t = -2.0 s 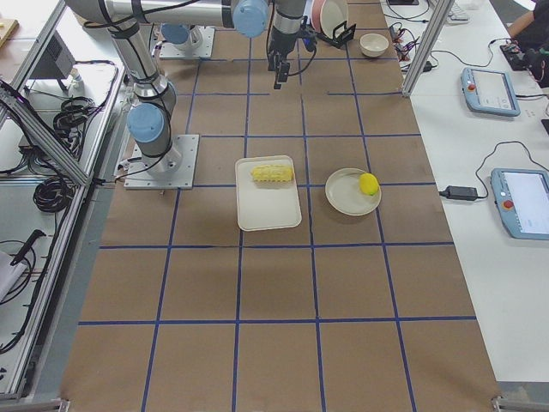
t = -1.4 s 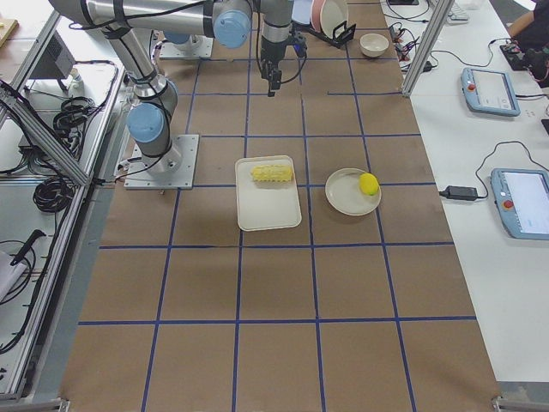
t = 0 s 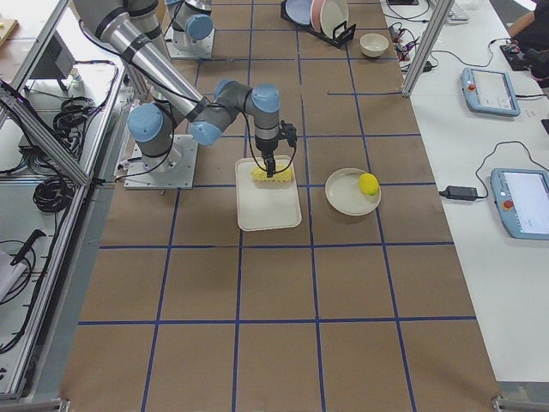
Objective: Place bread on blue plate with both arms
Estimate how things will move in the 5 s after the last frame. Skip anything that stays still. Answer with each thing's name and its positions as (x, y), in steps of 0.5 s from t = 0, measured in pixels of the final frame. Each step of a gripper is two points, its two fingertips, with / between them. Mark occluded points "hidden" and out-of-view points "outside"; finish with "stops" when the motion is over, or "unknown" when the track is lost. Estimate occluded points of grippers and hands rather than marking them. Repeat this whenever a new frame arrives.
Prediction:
yellow ridged bread: (272, 173) (272, 173) (273, 168) (276, 158) (279, 148) (281, 123) (280, 104) (278, 96) (275, 87) (276, 80) (279, 74)
blue plate: (299, 9) (299, 9) (299, 8) (299, 5) (299, 2) hidden hidden hidden (297, 71) (297, 77) (297, 85)
black robot gripper: (270, 177)/(270, 170) (273, 181)/(273, 173) (276, 176)/(275, 168) (278, 164)/(278, 157) (281, 152)/(281, 145) (280, 127)/(282, 121) (278, 107)/(281, 101) (276, 99)/(279, 93) (274, 91)/(276, 85) (275, 84)/(277, 78) (278, 77)/(281, 72)

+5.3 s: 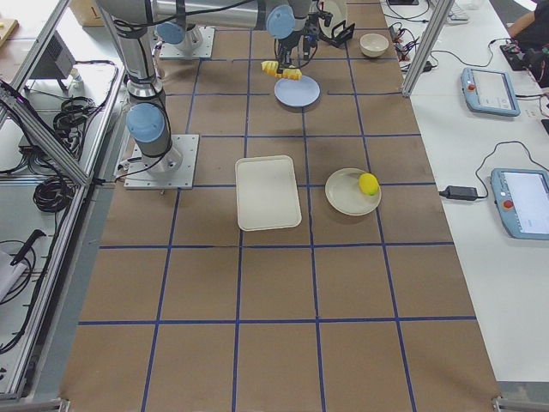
yellow ridged bread: (281, 70) (287, 78) (293, 86) (298, 93) stops
black robot gripper: (280, 73)/(283, 68) (288, 80)/(289, 75) (296, 87)/(294, 83) (303, 93)/(300, 89) (308, 88)/(305, 83) (313, 82)/(311, 78) (314, 77)/(312, 73) (301, 73)/(302, 69) (298, 72)/(298, 68) stops

